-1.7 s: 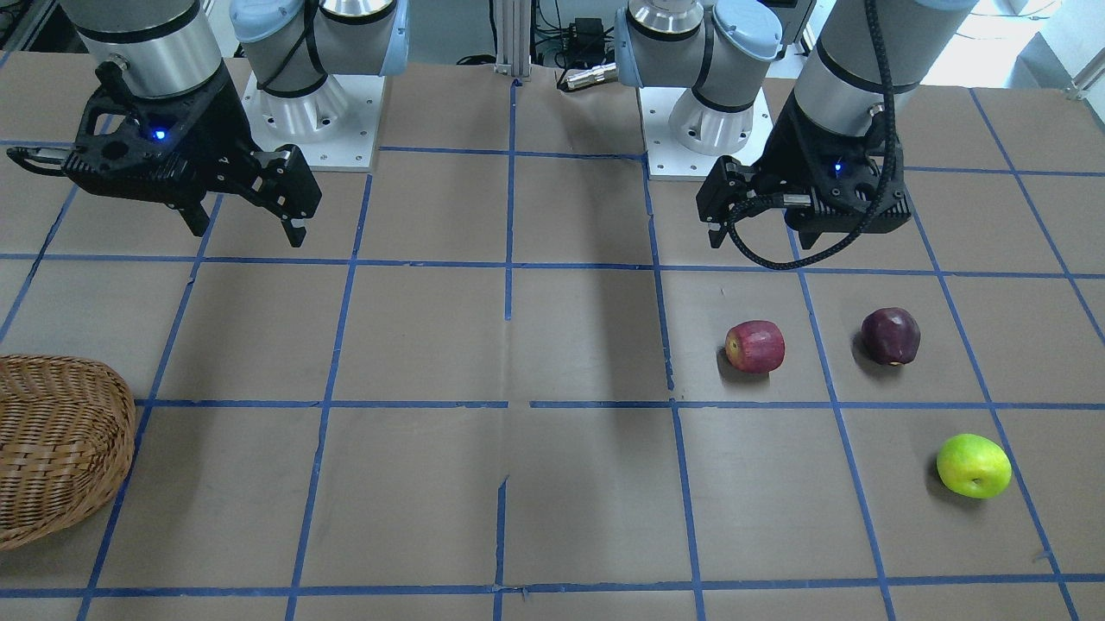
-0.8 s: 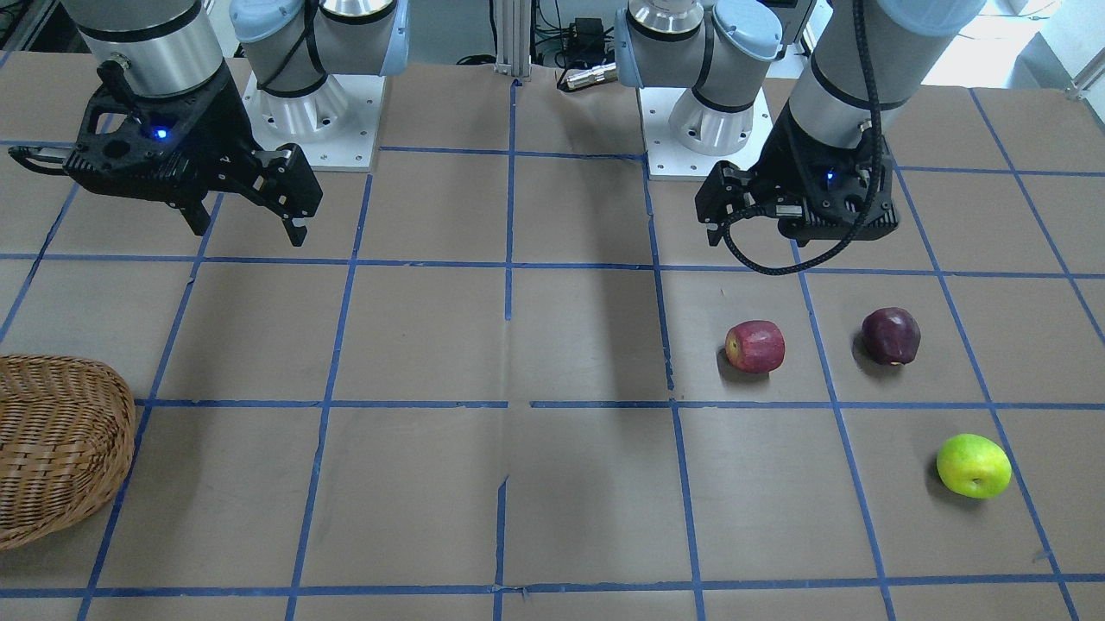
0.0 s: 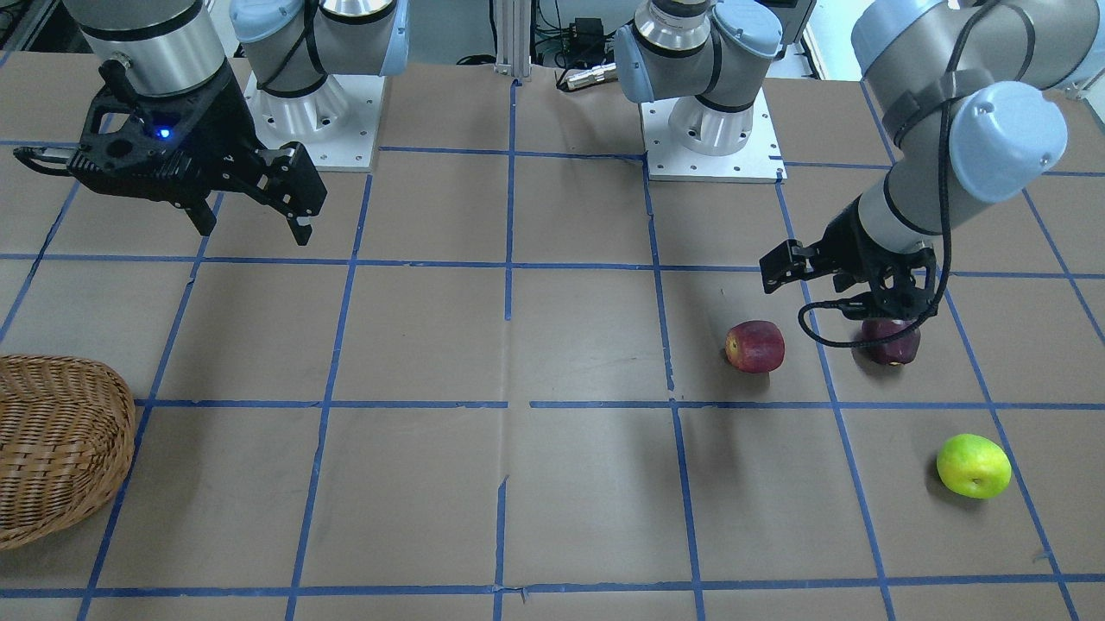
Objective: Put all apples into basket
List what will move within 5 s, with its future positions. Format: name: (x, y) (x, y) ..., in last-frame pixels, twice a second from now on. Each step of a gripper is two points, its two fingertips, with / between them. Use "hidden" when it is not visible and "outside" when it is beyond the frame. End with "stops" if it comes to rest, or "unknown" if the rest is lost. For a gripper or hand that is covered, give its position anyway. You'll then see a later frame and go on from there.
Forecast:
red apple: (754, 347) (754, 347) (750, 347) (739, 348) (729, 348) (591, 354) (531, 361) (509, 369) (504, 371) (504, 371) hidden
robot's left gripper: (828, 299)/(766, 301) (808, 325)/(751, 328) (786, 331)/(732, 336) (774, 340)/(729, 344) (745, 339)/(705, 344) (603, 339)/(562, 346) (535, 351)/(494, 358) (562, 359)/(500, 364) (755, 344)/(687, 347) (910, 333)/(847, 331) (941, 338)/(885, 333)
robot's right gripper: (306, 238)/(219, 230) (308, 238)/(221, 230) (308, 238)/(220, 230) (308, 237)/(221, 230) (308, 238)/(221, 231) (308, 237)/(220, 230) (308, 237)/(221, 230) (308, 237)/(221, 230) (337, 256)/(253, 251) (451, 320)/(373, 322) (521, 364)/(454, 369)

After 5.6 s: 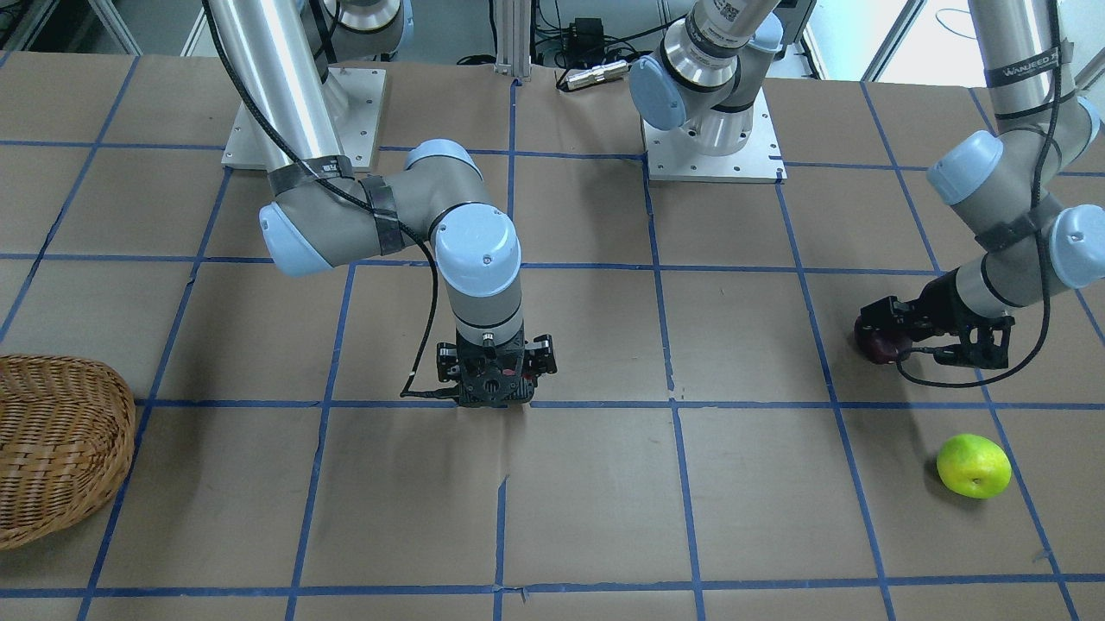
red apple: hidden hidden (492, 374) (358, 387) (133, 409) (14, 421) hidden hidden hidden hidden hidden
dark purple apple: (886, 336) (886, 339) (886, 342) (792, 351) (636, 363) (545, 375) (528, 387) (516, 395) stops
robot's left gripper: (910, 337)/(859, 331) (904, 339)/(855, 334) (913, 340)/(865, 335) (840, 354)/(789, 349) (646, 357)/(591, 356) (553, 376)/(498, 374) (566, 397)/(502, 396) (769, 404)/(703, 406) (960, 420)/(892, 418) (1014, 437)/(945, 424) (1027, 450)/(959, 433)
robot's right gripper: (531, 379)/(469, 384) (535, 371)/(475, 377) (528, 368)/(483, 374) (435, 386)/(386, 388) (171, 408)/(114, 413) outside outside outside (106, 415)/(26, 443) (342, 394)/(268, 401) (502, 393)/(435, 387)

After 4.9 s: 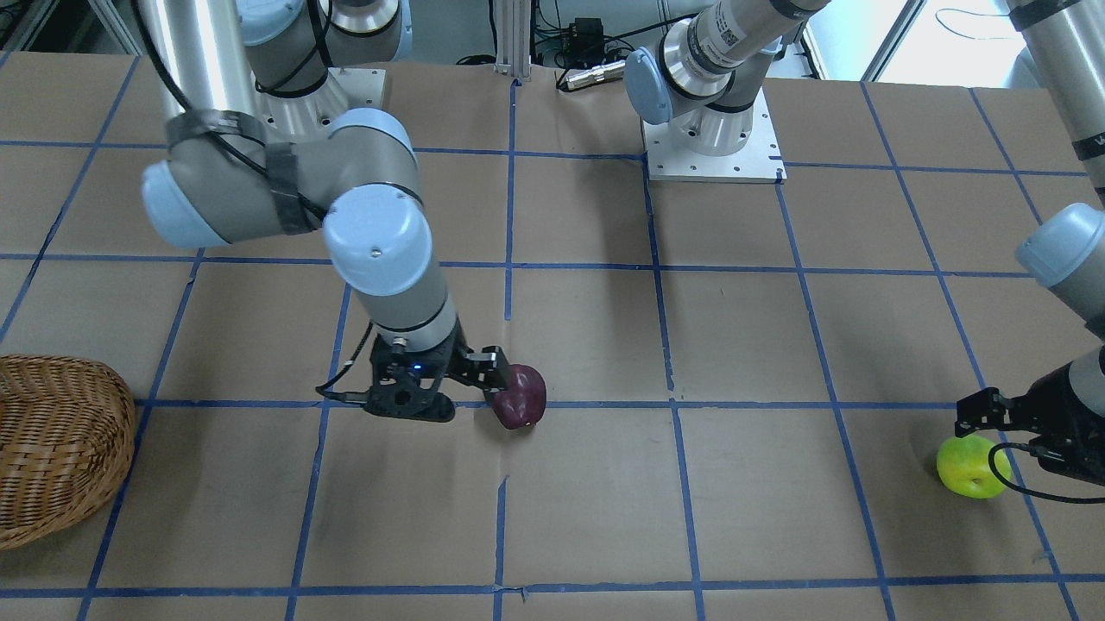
dark purple apple: (516, 395) (516, 395) (504, 402) (485, 411) (466, 421) (249, 444) (161, 446) (81, 446) (2, 447) stops
green apple: (974, 466) (974, 466) (973, 466) (973, 467) (972, 467) (949, 461) (807, 444) (655, 426) (504, 409) stops
robot's left gripper: (1027, 449)/(958, 432) (1024, 457)/(956, 440) (1015, 460)/(951, 444) (1000, 473)/(938, 456) (1000, 476)/(940, 459) (981, 468)/(924, 451) (819, 466)/(759, 454) (613, 438)/(551, 440) (538, 411)/(478, 417) (545, 399)/(483, 410) (610, 393)/(541, 403)
robot's right gripper: (484, 392)/(417, 386) (541, 393)/(478, 389) (545, 390)/(483, 392) (540, 390)/(484, 394) (497, 408)/(438, 411) (297, 427)/(231, 435) (74, 430)/(0, 449) outside outside (53, 400)/outside (195, 372)/(119, 380)

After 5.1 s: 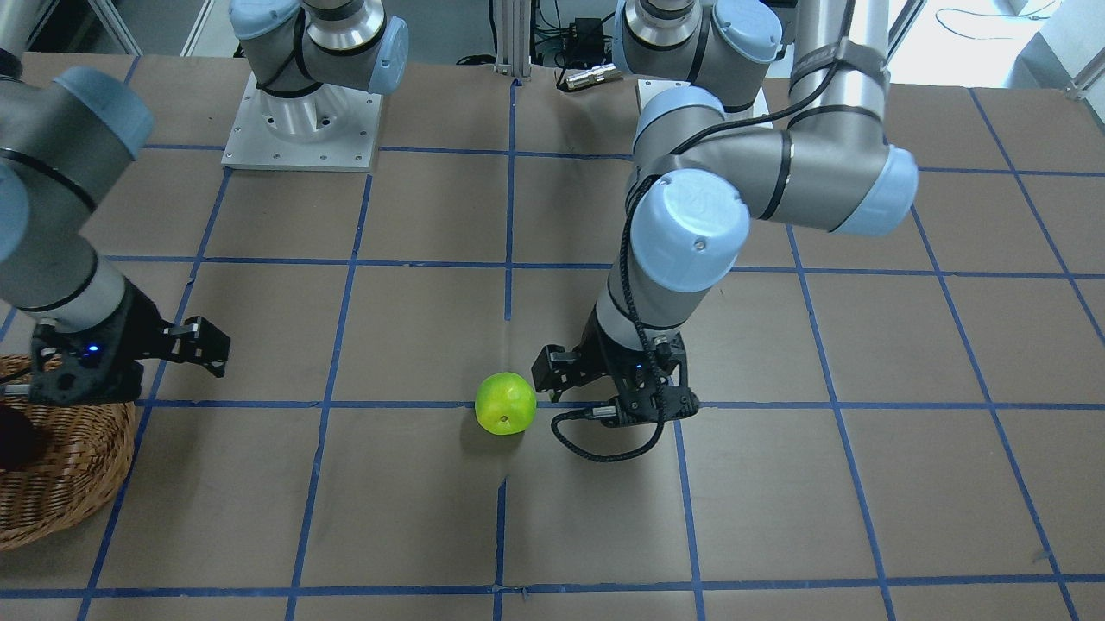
green apple: (506, 404) (506, 404) (506, 404) (504, 404) (500, 405) (496, 405) (482, 407) (462, 409) (376, 419) (211, 422) (46, 424)
robot's left gripper: (625, 387)/(554, 396) (754, 297)/(677, 294) (800, 217)/(716, 213) (803, 218)/(716, 215) (804, 222)/(717, 219) (812, 218)/(726, 217) (823, 212)/(737, 213) stops
robot's right gripper: (219, 370)/(144, 376) (404, 369)/(335, 362) (517, 378)/(454, 367) (544, 396)/(483, 387) (528, 407)/(467, 396) (525, 406)/(465, 396) (519, 407)/(459, 398) (498, 403)/(443, 394) (423, 410)/(364, 402) (171, 415)/(102, 421) (60, 409)/outside

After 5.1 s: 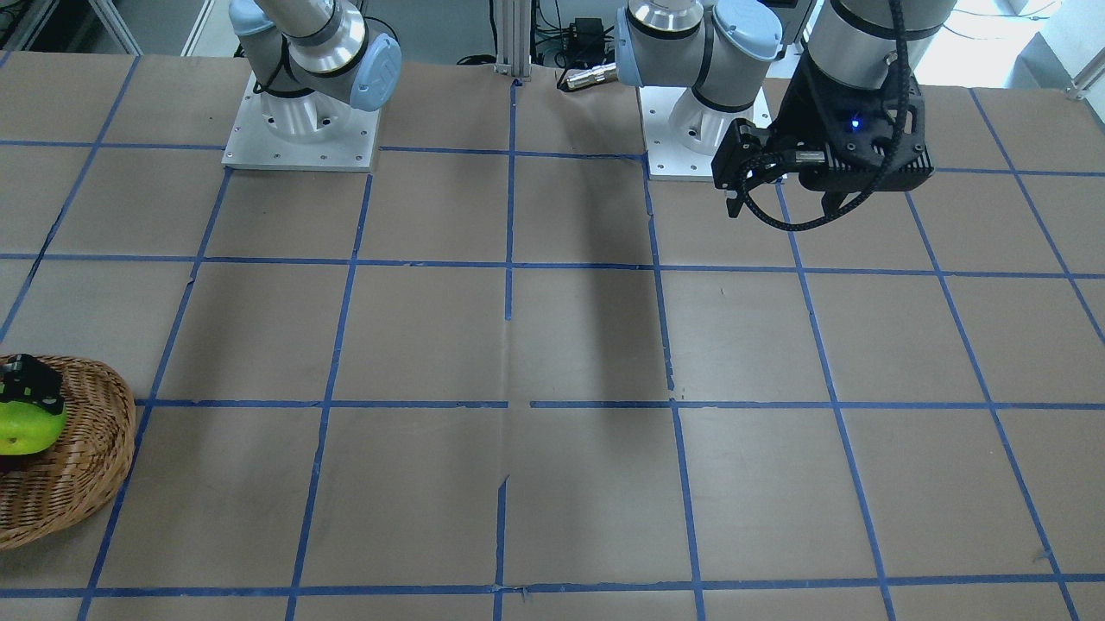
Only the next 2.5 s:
green apple: (24, 424) (53, 427) (68, 421) stops
robot's right gripper: (57, 408)/outside (53, 384)/outside (60, 280)/outside (240, 198)/(157, 192) (289, 204)/(206, 191) (290, 206)/(205, 194)

